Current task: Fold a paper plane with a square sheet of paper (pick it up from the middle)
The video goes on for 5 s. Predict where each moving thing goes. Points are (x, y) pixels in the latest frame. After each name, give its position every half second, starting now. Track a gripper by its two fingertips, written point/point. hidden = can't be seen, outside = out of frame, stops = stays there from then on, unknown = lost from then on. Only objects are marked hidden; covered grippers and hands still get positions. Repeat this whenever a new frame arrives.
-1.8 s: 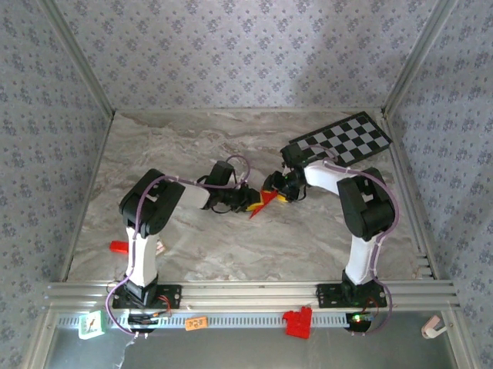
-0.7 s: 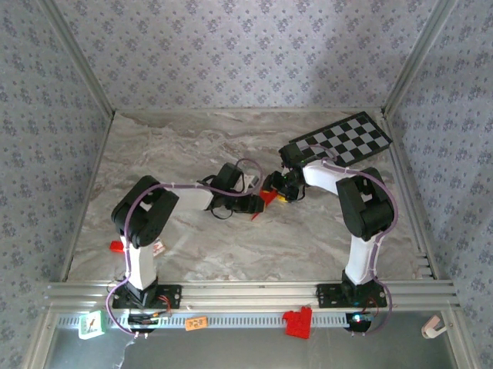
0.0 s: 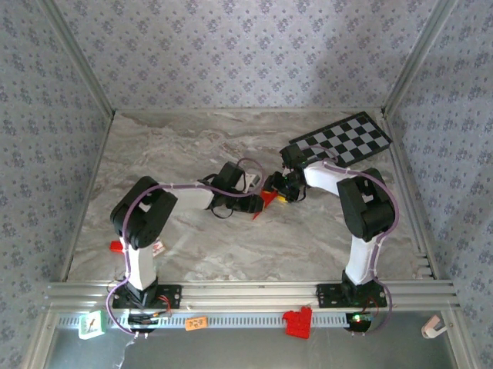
robot's right gripper: (267, 193)/(279, 199) (267, 193)/(279, 199) (267, 193)/(279, 199) (268, 193)/(279, 199) (269, 194)/(279, 199) (269, 194)/(279, 200) (269, 195)/(279, 200) (270, 193)/(279, 198) (276, 185)/(284, 189) (266, 193)/(270, 195) (268, 195)/(272, 197)

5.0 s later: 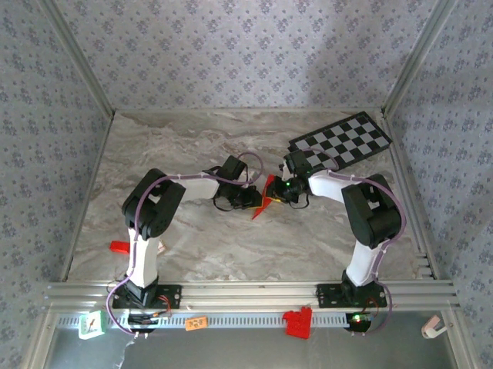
robot's left gripper: (259, 207)/(262, 206) (259, 207)/(262, 206) (259, 207)/(261, 206) (256, 197)/(260, 196) (265, 207)/(266, 207) (263, 209)/(264, 209) (262, 207)/(263, 206) (261, 209)/(262, 209) stops

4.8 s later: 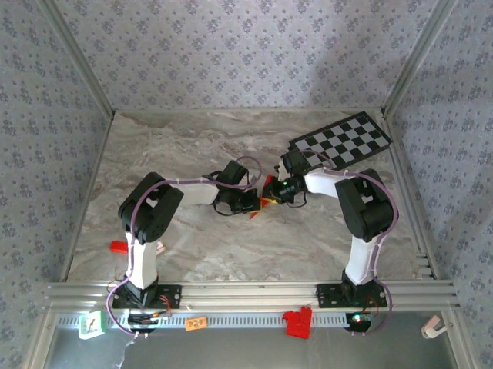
robot's left gripper: (260, 210)/(260, 209) (260, 209)/(260, 209) (257, 212)/(257, 212) (252, 212)/(252, 212) (259, 213)/(259, 213) (255, 217)/(256, 217) (247, 219)/(247, 219) (255, 210)/(255, 210) stops

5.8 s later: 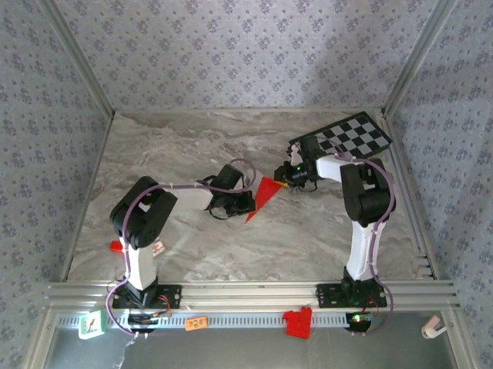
robot's left gripper: (254, 210)/(254, 210) (254, 211)/(254, 210) (254, 211)/(254, 211) (254, 211)/(254, 211) (254, 210)/(254, 210) (247, 191)/(255, 188) (192, 177)/(214, 167) (173, 179)/(196, 169) (173, 182)/(195, 172) (173, 182)/(195, 172) (168, 186)/(188, 172)
robot's right gripper: (274, 180)/(278, 181) (283, 171)/(287, 172) (263, 193)/(265, 193) (262, 200)/(263, 201) (283, 180)/(285, 181) (282, 166)/(293, 170) (265, 184)/(283, 190) (259, 188)/(276, 194) (266, 195)/(278, 200) (272, 197)/(276, 198) (269, 180)/(269, 180)

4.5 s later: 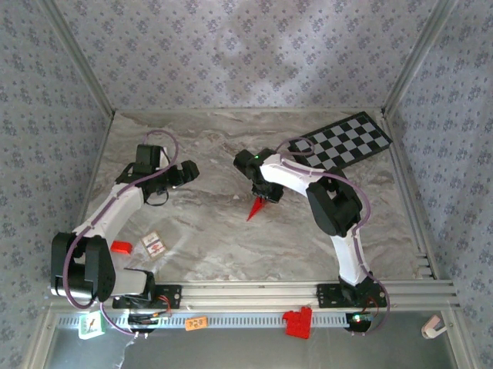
red folded paper: (265, 193) (263, 188) (218, 181) (230, 194) (230, 194) (230, 193) (230, 191) (230, 194) stops
robot's left gripper: (173, 182)/(195, 172) (168, 186)/(188, 172) (169, 192)/(183, 174) (197, 201)/(209, 188) (215, 199)/(221, 193) (220, 194)/(220, 194) (218, 192)/(218, 192) (214, 199)/(216, 198) (218, 196)/(224, 192) (226, 202)/(234, 198) (232, 207)/(241, 204)
robot's right gripper: (272, 197)/(276, 198) (268, 180)/(268, 180) (226, 177)/(227, 177) (236, 191)/(237, 191) (236, 190)/(238, 191) (237, 190)/(239, 191) (242, 190)/(242, 190) (245, 194)/(245, 194) stops

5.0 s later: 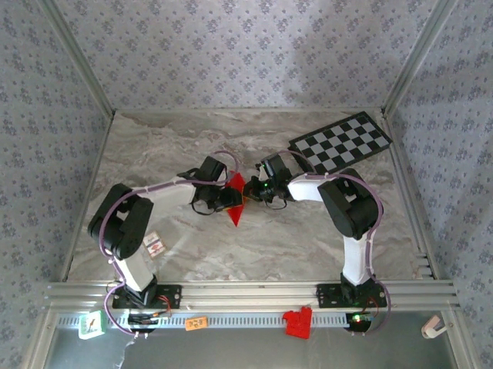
red folded paper: (233, 194) (233, 194) (235, 185) (238, 175) (238, 168) (236, 166) (235, 164) stops
robot's left gripper: (232, 206)/(241, 204) (233, 207)/(240, 205) (232, 206)/(235, 205) (232, 197)/(232, 197) (235, 171)/(236, 171) (232, 170)/(233, 170) (231, 171)/(236, 171) (229, 172)/(238, 172) (228, 171)/(239, 171) (228, 169)/(240, 169) (226, 161)/(240, 161)
robot's right gripper: (243, 194)/(244, 194) (243, 194)/(244, 194) (242, 193)/(244, 194) (249, 179)/(260, 183) (274, 175)/(293, 179) (284, 179)/(302, 183) stops

